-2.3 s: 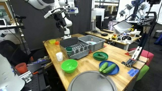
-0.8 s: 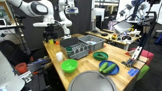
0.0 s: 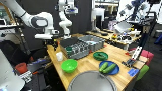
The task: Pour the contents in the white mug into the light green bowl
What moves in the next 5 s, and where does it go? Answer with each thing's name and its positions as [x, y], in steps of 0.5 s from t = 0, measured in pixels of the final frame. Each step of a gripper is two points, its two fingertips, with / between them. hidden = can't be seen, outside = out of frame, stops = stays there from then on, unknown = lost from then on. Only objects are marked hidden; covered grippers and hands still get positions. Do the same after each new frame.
gripper: [55, 50]/[47, 50] [56, 52]/[48, 51] [56, 53]/[47, 53] [59, 54]/[51, 55] [61, 56]/[53, 57] [62, 56]/[54, 57] [64, 58]/[56, 59] [64, 59]/[57, 60] [64, 59]/[57, 60] [65, 58]/[58, 58] [64, 58]/[60, 58]

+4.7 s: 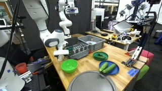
white mug: [60, 56] [60, 56] [59, 56] [58, 55] [57, 54] [56, 53] [54, 53] [53, 51] [53, 50] [57, 52] [61, 55]
gripper: [65, 57]/[58, 58] [63, 58]/[60, 58] [61, 58]/[60, 59] [55, 59]/[54, 59] [58, 57]/[57, 57] [58, 56]/[57, 56] [53, 54]/[52, 54] [49, 52]/[48, 52] [50, 51]/[49, 51] [52, 52]/[51, 51] [57, 56]/[56, 56]

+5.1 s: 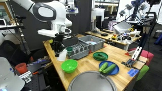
white mug: [62, 55] [67, 60] [67, 63] [66, 63] [65, 63] [64, 62] [63, 62] [63, 62] [63, 60] stops
gripper: [58, 56]/[57, 56] [64, 62]/[63, 61] [64, 64]/[63, 64] [64, 64]/[63, 63] [64, 62]/[63, 62] [63, 60]/[62, 60] [62, 59]/[61, 59] [61, 58]/[60, 58] [61, 56]/[60, 56] [60, 55]/[59, 55] [62, 56]/[61, 56]

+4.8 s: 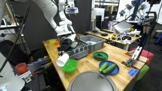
white mug: [63, 60] [63, 60] [63, 60] [62, 59] [63, 59] [65, 58] [64, 58] [64, 57] [64, 57] [66, 59] [68, 60]
small tan food pieces: hidden hidden hidden [67, 65] [68, 66] [70, 67] stops
gripper: [61, 55]/[60, 55] [62, 56]/[61, 56] [62, 56]/[61, 56] [60, 53]/[59, 54] [62, 54]/[61, 54] [64, 53]/[63, 53] [64, 52]/[63, 52] [63, 51]/[62, 51] [63, 51]/[62, 51] [65, 52]/[64, 52] [67, 55]/[66, 55]

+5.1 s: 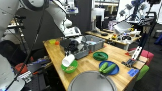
white mug: [68, 60] [68, 59] [71, 58] [74, 57] [73, 57] [77, 54] [85, 52] [88, 55] [87, 59] stops
gripper: [67, 55]/[66, 55] [65, 54]/[64, 54] [68, 56]/[67, 56] [70, 56]/[69, 56] [70, 56]/[69, 56] [74, 54]/[73, 54] [84, 53]/[83, 53] [87, 57]/[86, 57] [87, 61]/[86, 61] [88, 62]/[86, 62] [91, 61]/[85, 61]

